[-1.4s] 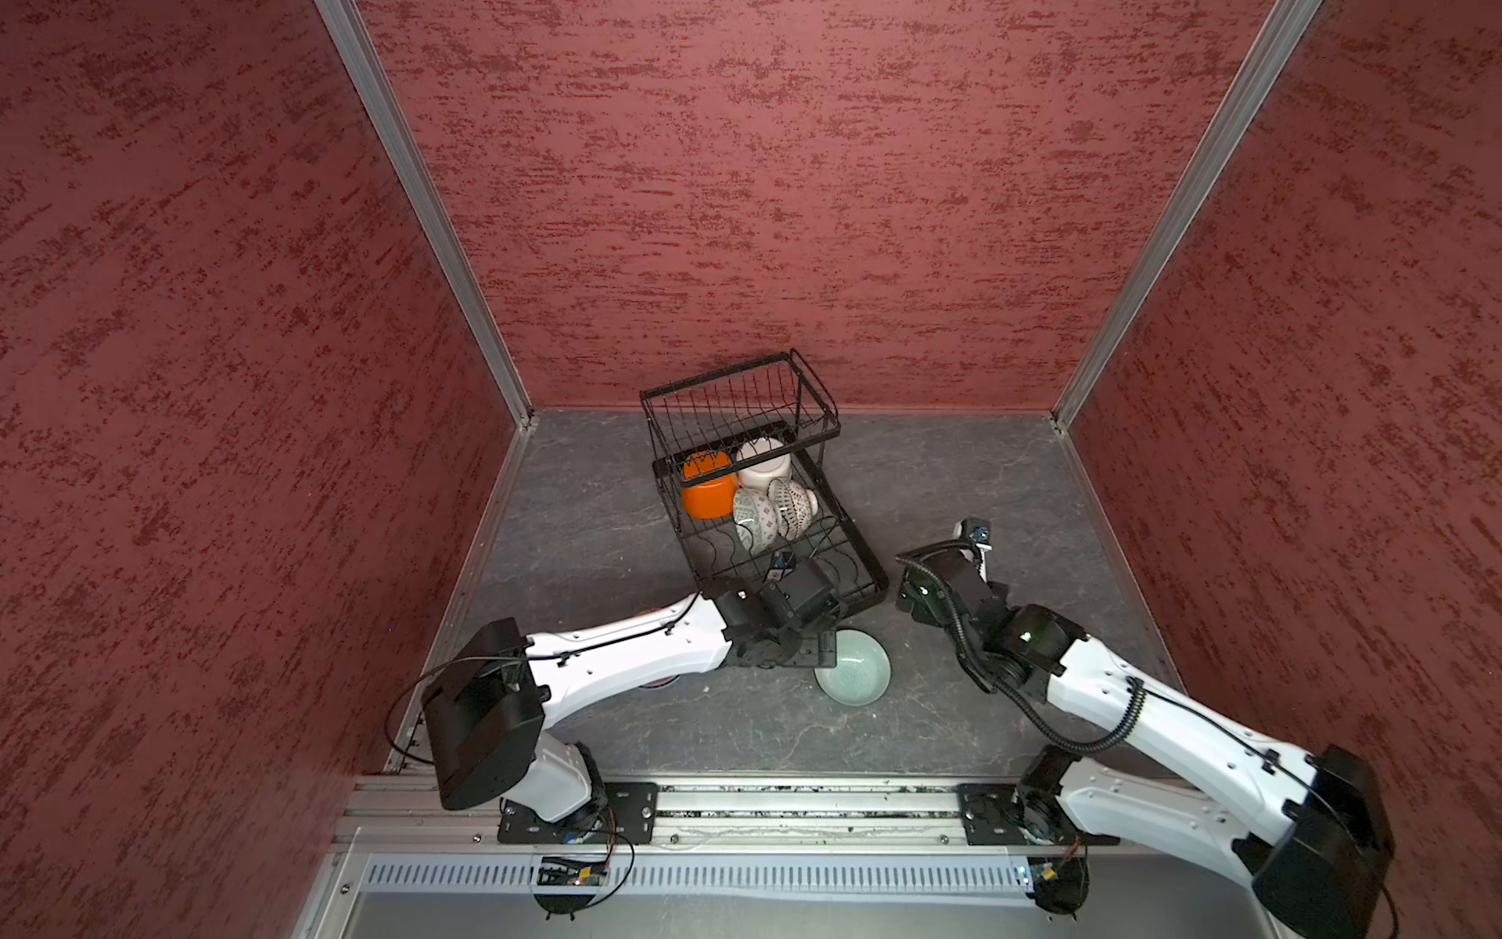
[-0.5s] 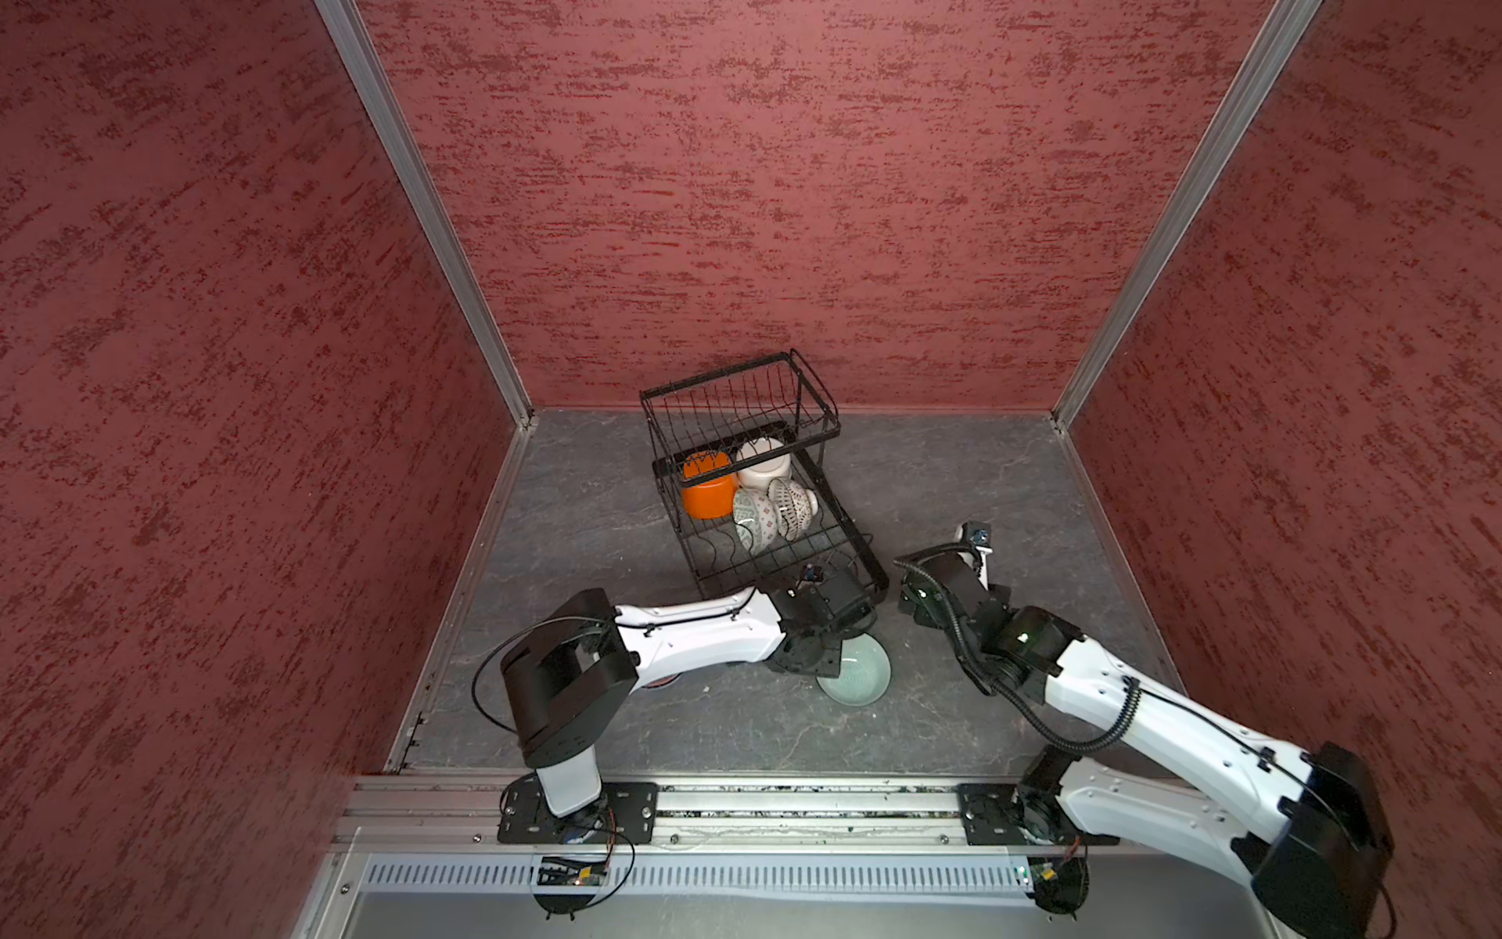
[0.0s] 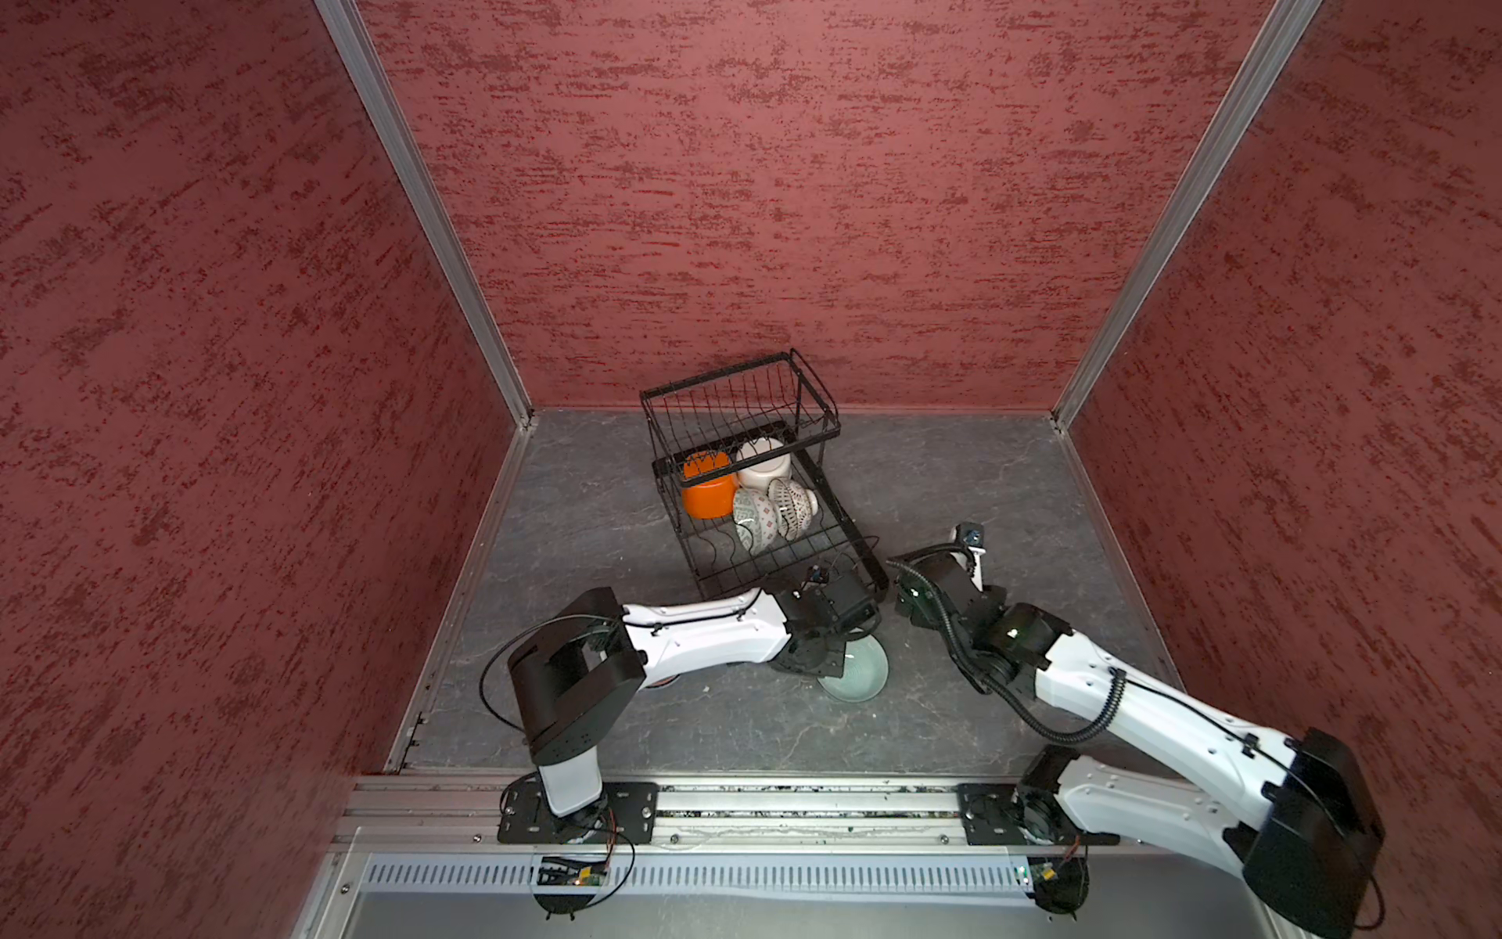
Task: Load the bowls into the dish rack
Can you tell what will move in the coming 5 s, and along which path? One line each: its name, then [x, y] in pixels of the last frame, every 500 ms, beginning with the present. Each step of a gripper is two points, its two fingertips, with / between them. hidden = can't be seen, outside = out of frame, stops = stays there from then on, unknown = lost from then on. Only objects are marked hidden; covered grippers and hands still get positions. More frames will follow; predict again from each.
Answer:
pale green bowl: [852, 667] [836, 649] [821, 632] [805, 615] [780, 596] [774, 596] [772, 596] hidden hidden hidden hidden
robot's left gripper: [814, 660]/[817, 660] [816, 658]/[818, 658] [815, 631]/[818, 632] [766, 612]/[768, 612] [740, 596]/[743, 596] [735, 599]/[738, 598] [731, 599]/[733, 598] [709, 592]/[759, 581] [688, 597]/[744, 582] [674, 593]/[729, 575] [668, 593]/[722, 574]
robot's right gripper: [909, 578]/[971, 589] [905, 572]/[967, 583] [899, 575]/[961, 584] [875, 565]/[935, 569] [821, 553]/[873, 548] [787, 577]/[814, 570] [791, 579]/[796, 577] [815, 566]/[819, 566] [849, 537]/[853, 536] stops

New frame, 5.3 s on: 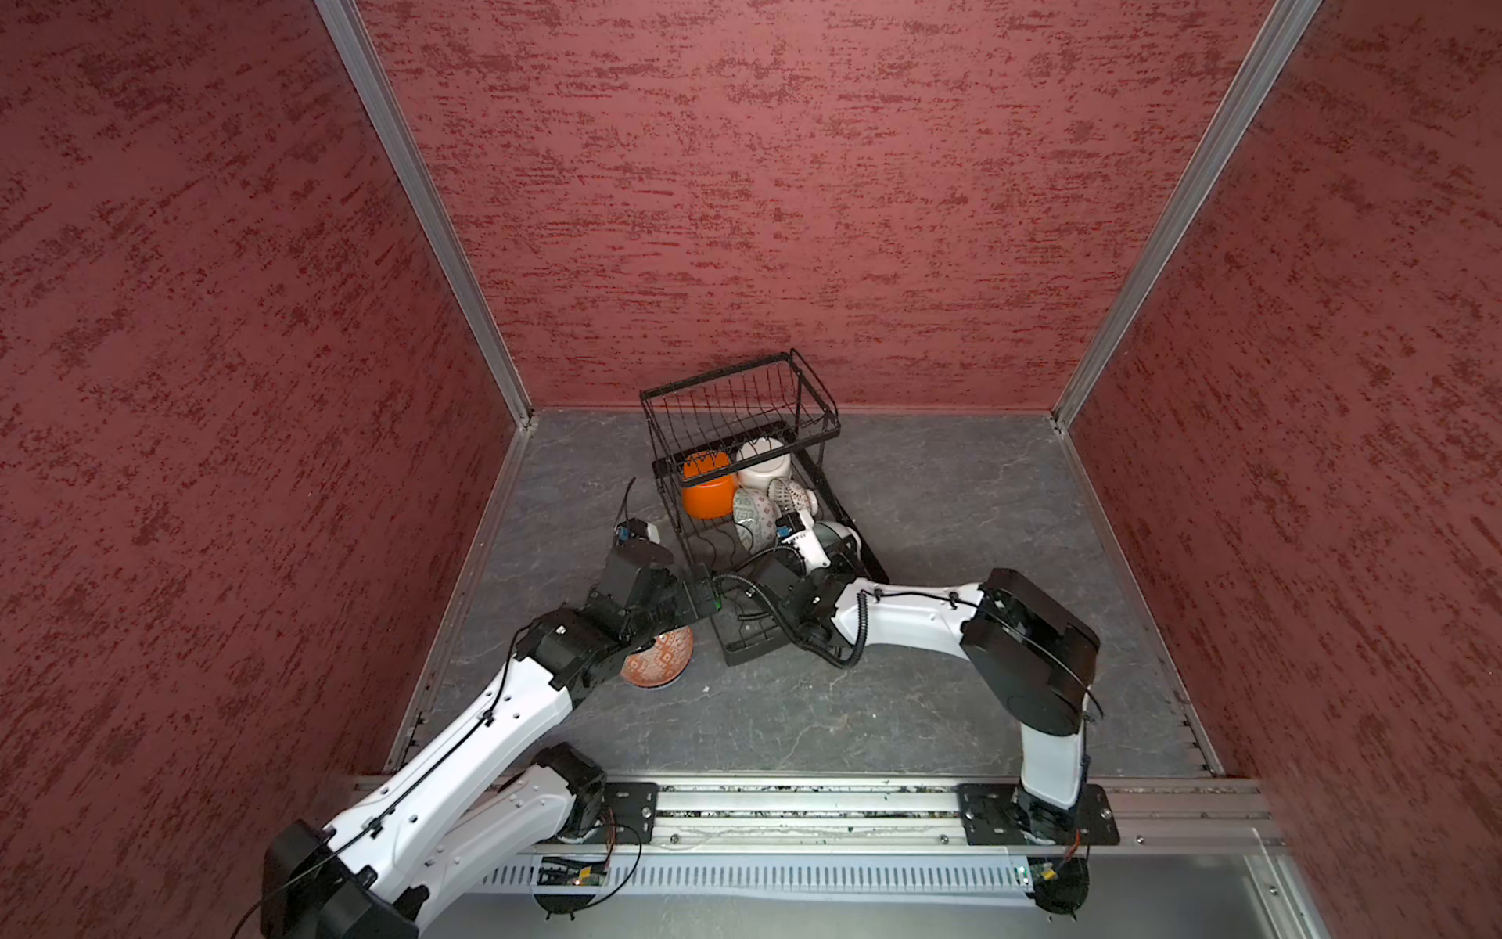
robot's left gripper: [665, 598]/[719, 579] [656, 606]/[710, 585] [652, 606]/[706, 585] [638, 618]/[692, 593] [624, 630]/[680, 601] [608, 640]/[656, 617] [611, 654]/[649, 636] [616, 662]/[644, 649] [628, 667]/[640, 661] [635, 661]/[639, 659] [637, 656]/[641, 654]
robot's right gripper: [850, 541]/[852, 539] [840, 542]/[842, 541] [835, 545]/[845, 541] [825, 548]/[851, 537] [813, 535]/[861, 520] [818, 534]/[872, 521] [823, 549]/[876, 535] stops

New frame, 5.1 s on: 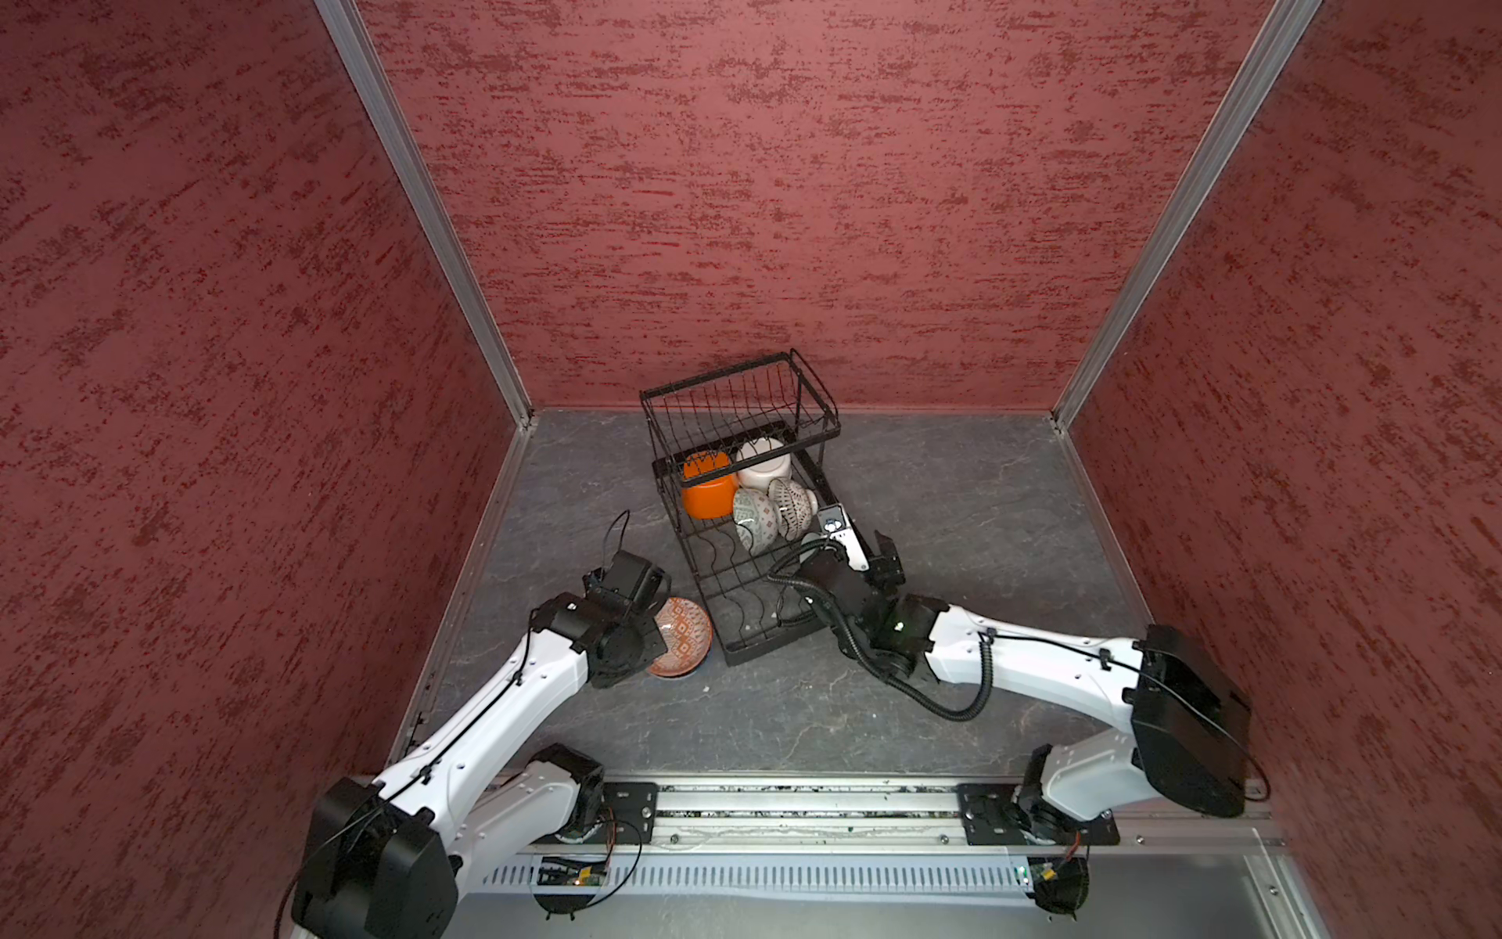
red-orange patterned bowl: [676, 636] [673, 636] [671, 634] [671, 634] [671, 634] [671, 634] [673, 637] [673, 635] [673, 623] [683, 616] [697, 609]
robot's left gripper: [637, 656]/[640, 654] [633, 654]/[637, 652] [632, 654]/[635, 652] [631, 657]/[634, 655] [637, 655]/[639, 654] [643, 659]/[645, 658] [641, 660]/[644, 658] [642, 658]/[644, 656] [642, 643]/[644, 642] [650, 633]/[652, 632] [670, 621]/[672, 620]
robot's right gripper: [820, 551]/[873, 536] [817, 554]/[869, 538] [814, 557]/[865, 539] [813, 559]/[864, 541] [811, 560]/[862, 541] [810, 561]/[860, 542] [798, 560]/[846, 540] [759, 563]/[807, 537] [725, 582]/[768, 551] [706, 603]/[741, 574] [719, 596]/[740, 580]

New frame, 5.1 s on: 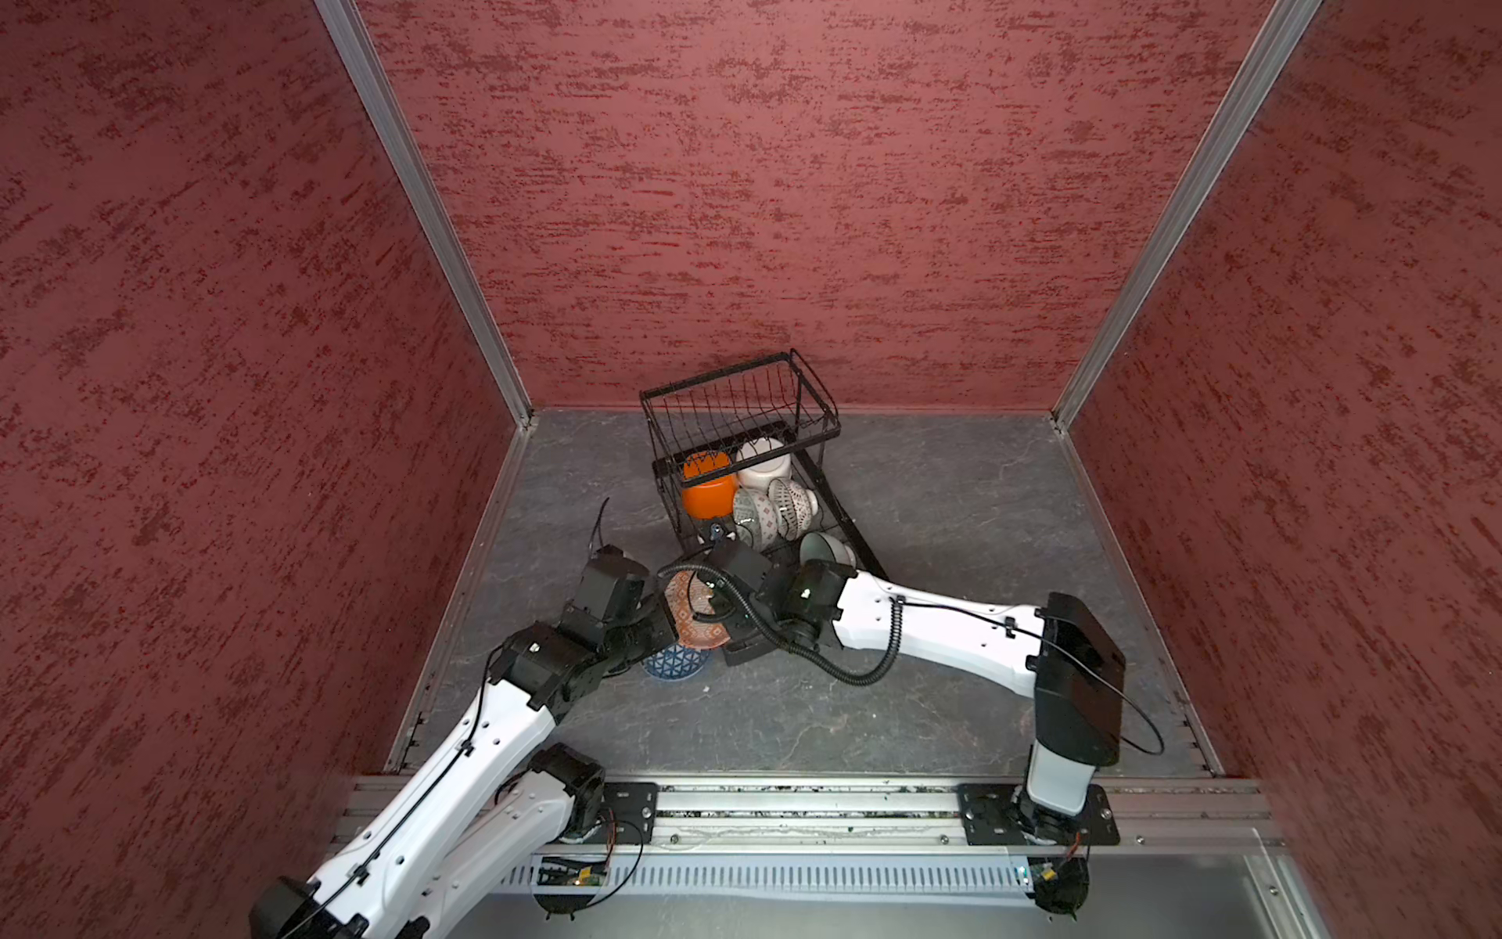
red-orange patterned bowl: [699, 608] [697, 606] [730, 606] hidden [785, 564] [783, 566] [779, 567] stops
robot's left gripper: [670, 620]/[672, 619] [666, 617]/[676, 612] [642, 612]/[693, 587] [629, 619]/[678, 590] [622, 627]/[668, 595] [620, 629]/[666, 596] [619, 628]/[664, 595] [620, 630]/[665, 597] [617, 631]/[662, 598] stops
robot's right gripper: [723, 594]/[739, 582] [731, 576]/[734, 574] [780, 556]/[783, 554] [810, 541]/[813, 539] [810, 544]/[812, 543] [811, 543]/[813, 542] [804, 545]/[806, 544] [797, 549]/[799, 547] [793, 554]/[795, 552] [791, 561]/[796, 558] [784, 571]/[800, 562]

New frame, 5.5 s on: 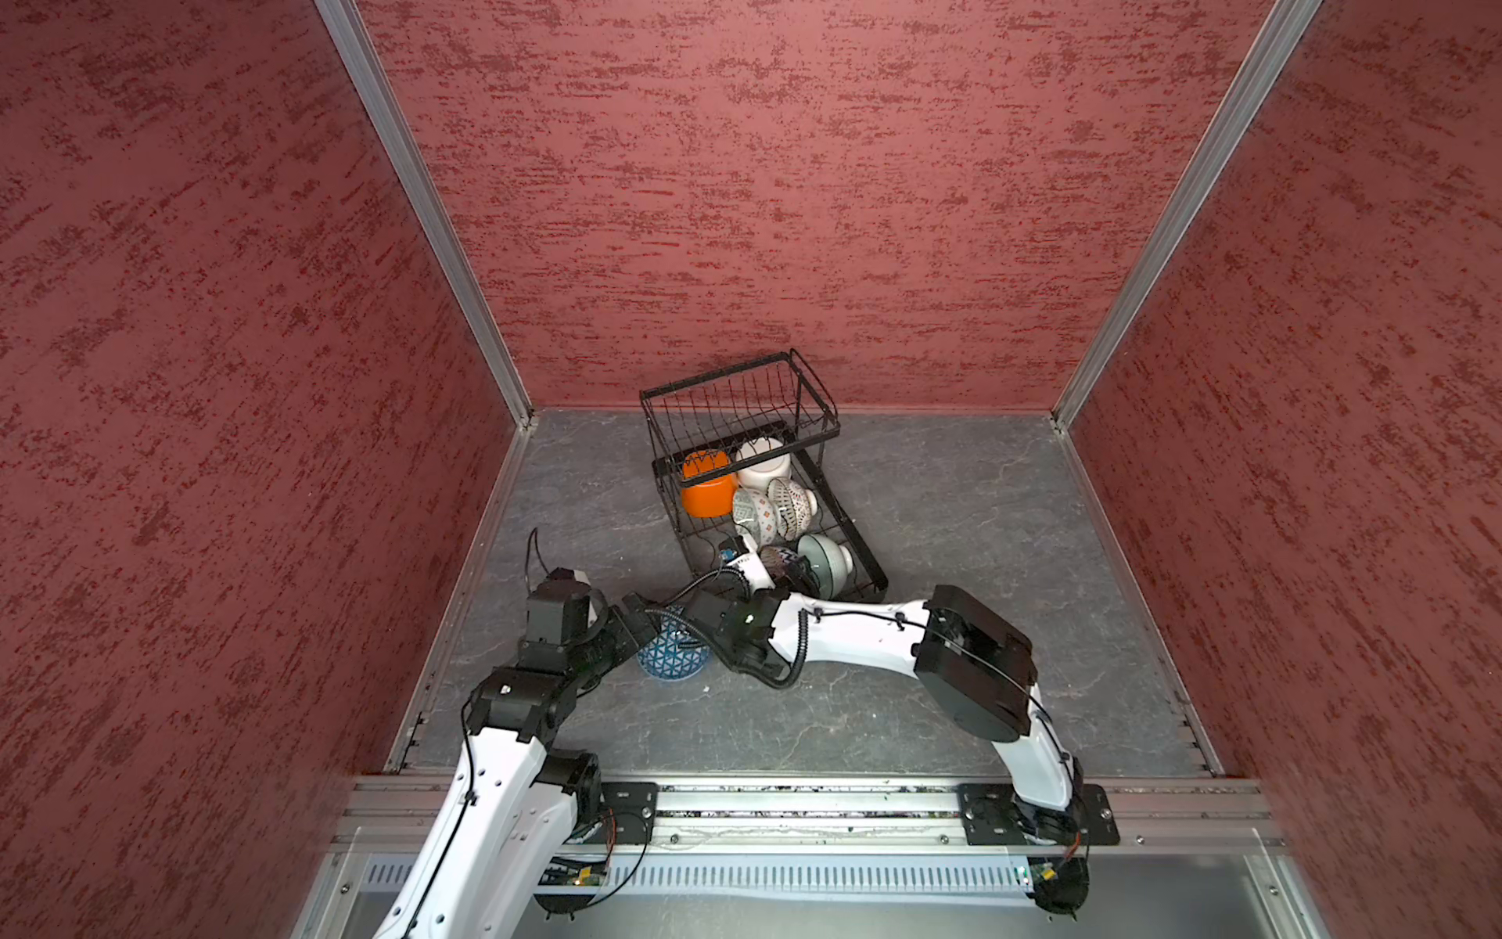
blue patterned bowl: [676, 641] [676, 641] [676, 641] [676, 641] [676, 641] [676, 641] [676, 636] [668, 631] [675, 618] [695, 601] [702, 601]
robot's left gripper: [614, 643]/[659, 608] [614, 641]/[659, 606] [613, 635]/[659, 600] [615, 651]/[662, 614] [620, 672]/[664, 646] [632, 665]/[654, 652] [643, 650]/[645, 649] [632, 650]/[634, 649] [639, 630]/[642, 628] [662, 612]/[665, 611] [671, 608]/[674, 608]
robot's right gripper: [776, 577]/[805, 560] [765, 578]/[811, 552] [779, 564]/[833, 541] [799, 535]/[862, 521] [798, 541]/[858, 527] [796, 552]/[855, 537] [792, 557]/[850, 541] [781, 562]/[837, 545] [750, 567]/[795, 549] [720, 581]/[755, 563] [724, 578]/[742, 569]

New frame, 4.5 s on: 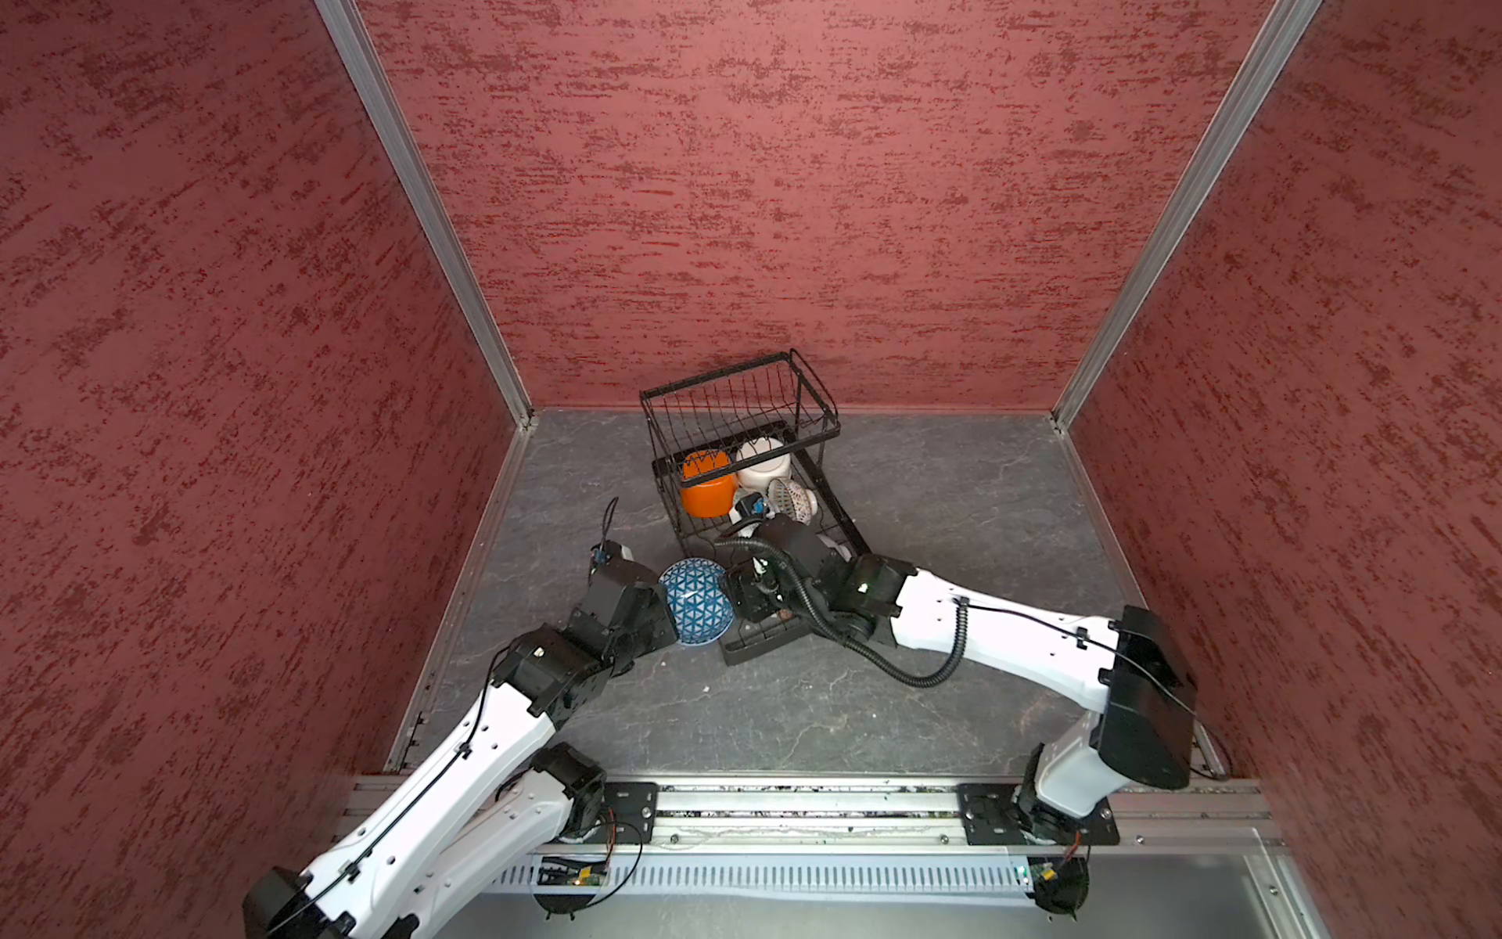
blue patterned bowl: [695, 601] [702, 601] [704, 596] [713, 596] hidden hidden hidden hidden hidden [742, 578] [742, 581]
robot's left gripper: [662, 612]/[665, 611] [671, 608]/[674, 608] [668, 603]/[681, 598] [623, 610]/[678, 585] [597, 625]/[650, 592] [594, 629]/[644, 594] [595, 629]/[643, 593] [594, 633]/[641, 595] stops
robot's right gripper: [720, 581]/[755, 563] [724, 578]/[742, 569] [734, 574]/[738, 572] [746, 564]/[749, 562] [775, 550]/[777, 548] [769, 553]/[771, 551] [766, 553]/[768, 552] [765, 554]/[767, 552] [762, 556]/[764, 555] [756, 565]/[757, 563] [757, 581]/[763, 577]

